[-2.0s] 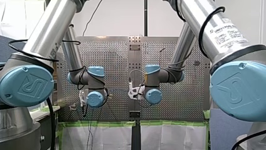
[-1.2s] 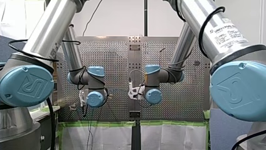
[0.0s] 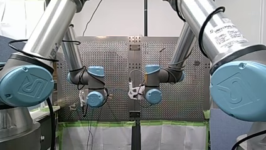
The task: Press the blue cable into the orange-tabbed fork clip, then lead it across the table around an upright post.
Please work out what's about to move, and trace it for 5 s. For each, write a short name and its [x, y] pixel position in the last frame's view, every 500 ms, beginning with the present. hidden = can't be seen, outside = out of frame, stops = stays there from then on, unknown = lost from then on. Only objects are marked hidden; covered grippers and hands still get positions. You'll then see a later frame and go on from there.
blue cable: [99, 109] [99, 109] [99, 109] [99, 110] [98, 113] stops
robot's left gripper: [104, 91] [104, 91] [104, 91] [104, 91] [101, 99] [100, 104] [100, 99] [97, 97] [91, 103] [87, 110] [88, 107]
robot's right gripper: [143, 88] [143, 88] [142, 91] [142, 100] [142, 100] [142, 100] [143, 91] [137, 94] [136, 101] [136, 104] [137, 103]

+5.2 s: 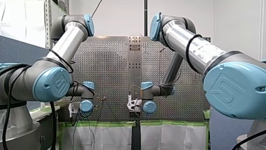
robot's left gripper: [89, 106] [90, 104] [89, 106] [89, 104] [90, 103] [90, 102] [88, 104] [90, 106] [93, 103] [94, 104] [96, 105]
robot's right gripper: [138, 103] [139, 103] [141, 103] [142, 100] [144, 96] [147, 95] stops

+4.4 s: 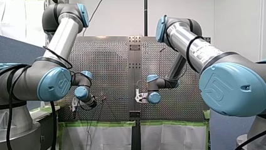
robot's left gripper: [95, 104] [96, 105] [97, 99] [99, 100] [98, 100] [102, 100] [109, 98] stops

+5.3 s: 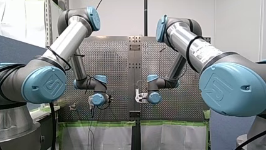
robot's left gripper: [109, 98] [109, 99] [110, 101] [110, 96] [109, 96] [109, 103] [109, 101] [108, 100] [109, 100] [109, 100] [114, 91]
robot's right gripper: [146, 97] [146, 97] [146, 97] [146, 97] [146, 97] [146, 97] [146, 97] [146, 97] [146, 97] [147, 97] [147, 88]

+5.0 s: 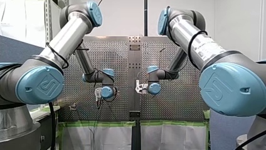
blue cable: [103, 106] [104, 102] [104, 99] [105, 96] [106, 93] [107, 91] [108, 89] [109, 87] [110, 86] [112, 86] [113, 86]
robot's left gripper: [114, 91] [117, 82] [121, 74] [122, 67] [123, 59] [125, 54] [127, 48] [129, 44] [132, 43] [135, 37] [140, 40]
robot's right gripper: [147, 88] [148, 76] [148, 68] [149, 59] [150, 51] [152, 46] [155, 42] [159, 39] [164, 37] [169, 38] [174, 39]

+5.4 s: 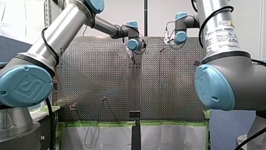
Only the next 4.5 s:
blue cable: [114, 86] [115, 87] [116, 88] [116, 88] [117, 88] [119, 87] [121, 85] [123, 84] [126, 83] [129, 82]
robot's left gripper: [144, 44] [148, 51] [148, 52] [148, 56] [148, 57] [147, 58] [146, 58] stops
robot's right gripper: [178, 41] [180, 45] [179, 54] [179, 60] [180, 64] [180, 70] [181, 77] [184, 85] [186, 88] [191, 99]

